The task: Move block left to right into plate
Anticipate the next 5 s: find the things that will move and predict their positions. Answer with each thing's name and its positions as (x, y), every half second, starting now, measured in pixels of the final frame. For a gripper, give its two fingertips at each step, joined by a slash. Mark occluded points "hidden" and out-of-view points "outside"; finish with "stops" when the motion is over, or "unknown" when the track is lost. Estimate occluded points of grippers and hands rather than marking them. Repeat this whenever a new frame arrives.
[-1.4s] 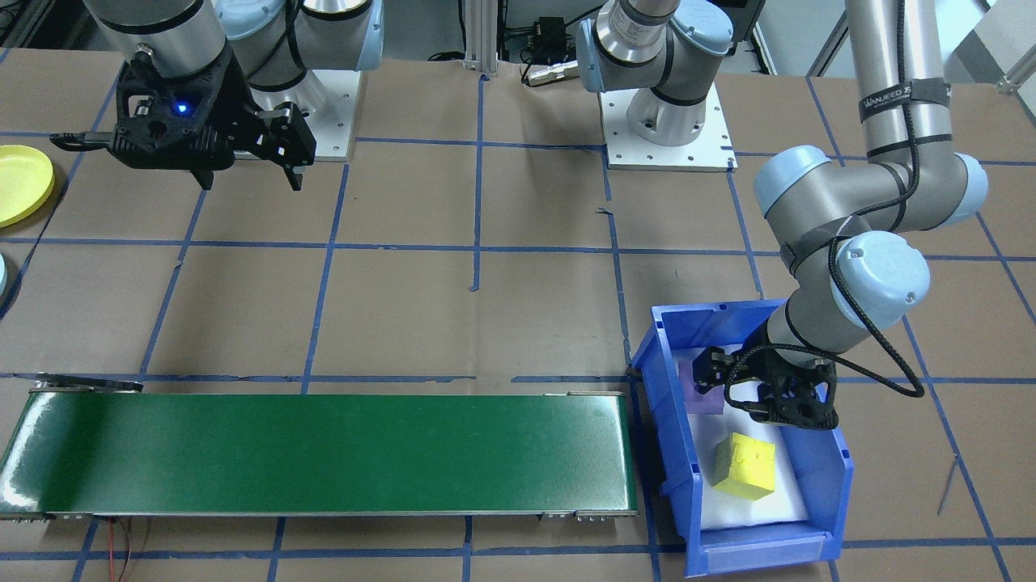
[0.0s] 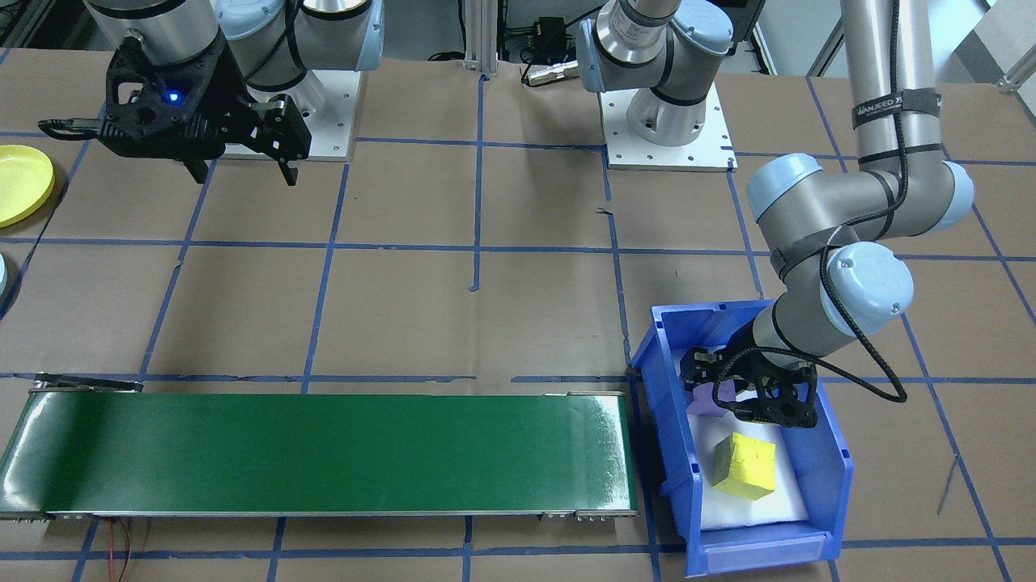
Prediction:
purple block: (703, 390) (707, 384) (710, 378) (707, 377) (656, 403) (606, 429) (563, 447) (541, 446) (519, 445) (494, 445) (465, 445)
left gripper: (291, 184)/(201, 183) (290, 184)/(198, 182) (288, 183)/(196, 180) (286, 183)/(194, 180) (285, 189)/(193, 187) (283, 194)/(192, 193) (287, 220)/(198, 219) (306, 298)/(222, 295) (324, 376)/(245, 371) (340, 421)/(265, 415) (351, 424)/(281, 417)
right gripper: (688, 388)/(727, 398) (691, 380)/(734, 386) (695, 371)/(740, 375) (690, 367)/(739, 369) (639, 390)/(688, 395) (587, 412)/(637, 421) (567, 432)/(618, 444) (625, 445)/(679, 459) (684, 458)/(740, 473) (721, 463)/(778, 479) (731, 457)/(785, 473)

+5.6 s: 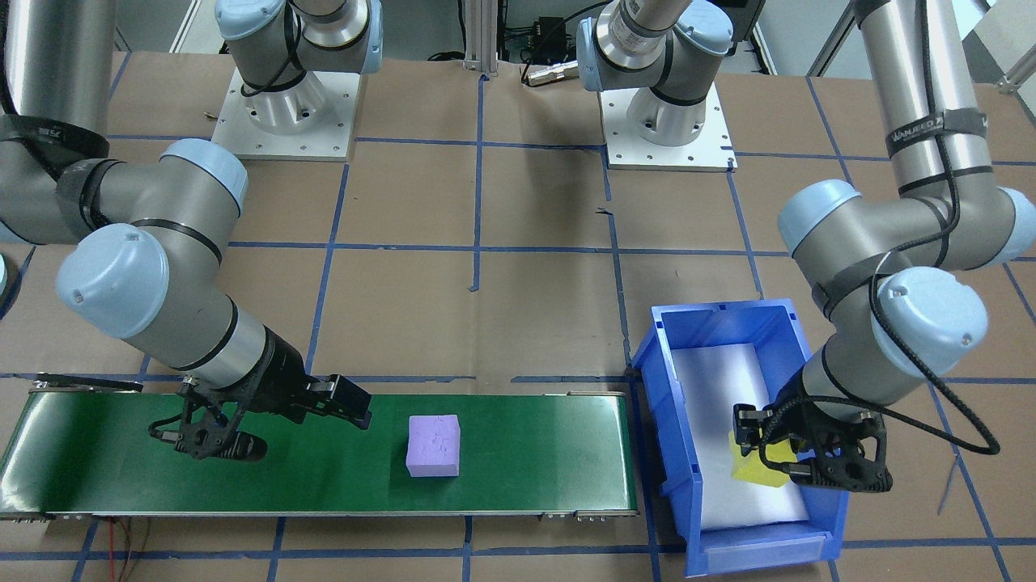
purple block: (432, 445) (406, 445) (380, 446) (352, 447) (308, 452) (265, 457) hidden hidden hidden hidden hidden
yellow block: (762, 458) (698, 443) (634, 429) (580, 419) (586, 432) (592, 446) (575, 446) (556, 444) (533, 443) (509, 443) (483, 443)
left gripper: (364, 427)/(298, 420) (365, 432)/(299, 428) (365, 438)/(300, 435) (361, 443)/(296, 443) (327, 441)/(264, 456) (293, 440)/(231, 469) outside outside outside outside outside
right gripper: (741, 449)/(793, 466) (676, 432)/(729, 449) (611, 415)/(664, 432) (556, 404)/(609, 420) (560, 424)/(613, 437) (564, 445)/(616, 455) (598, 372)/(665, 379) (637, 284)/(722, 287) (659, 233)/(749, 235) (667, 210)/(755, 213) (681, 207)/(768, 210)

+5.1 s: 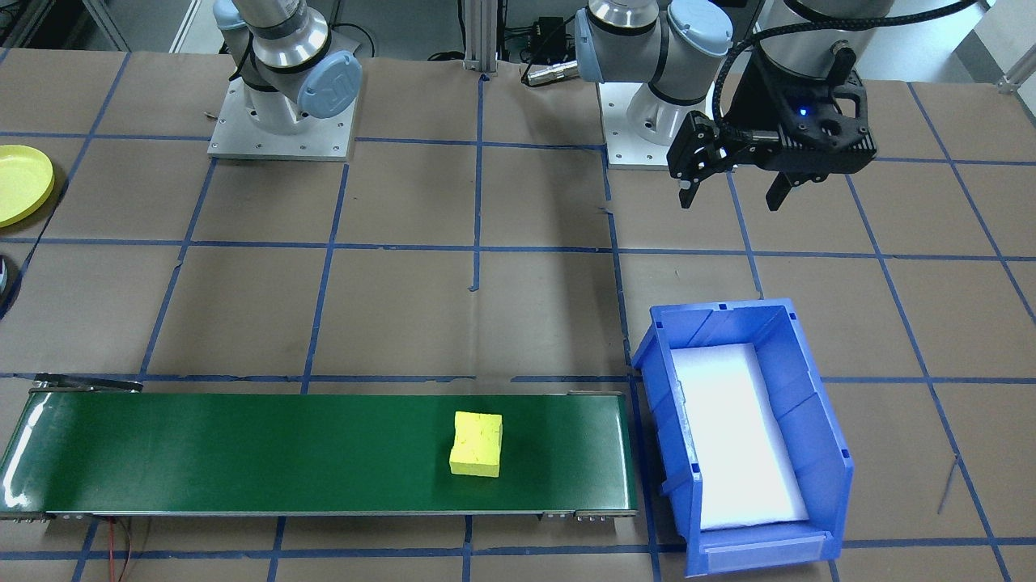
yellow block: (476, 443) (450, 443) (423, 443) (397, 443) (371, 444) (345, 445) (320, 446) (266, 439) (172, 423) (81, 389) (0, 252)
left gripper: outside (194, 369)/(117, 378) (244, 396)/(170, 401) (298, 428)/(229, 427) (310, 437)/(243, 434) (322, 446)/(257, 442) (325, 449)/(260, 444) (288, 439)/(223, 438) (202, 415)/(136, 421) (128, 394)/(62, 407) outside

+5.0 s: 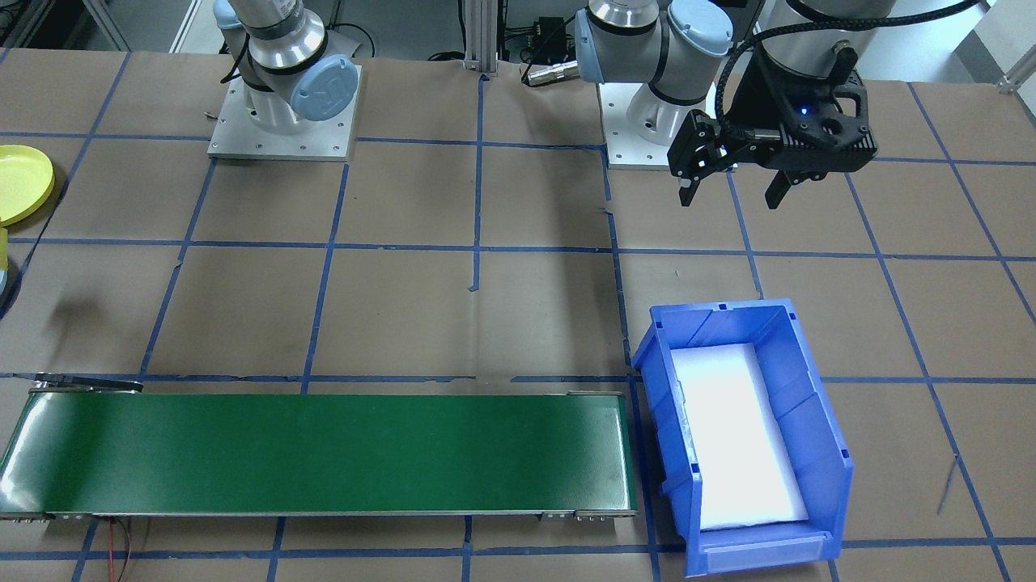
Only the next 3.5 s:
yellow block: (0, 252) (6, 216) (13, 180) hidden hidden hidden hidden (15, 170)
left gripper: outside outside (7, 160)/(0, 171) (43, 177)/(16, 187) (94, 201)/(38, 208) (145, 225)/(60, 230) (229, 213)/(142, 219) (306, 197)/(220, 205)

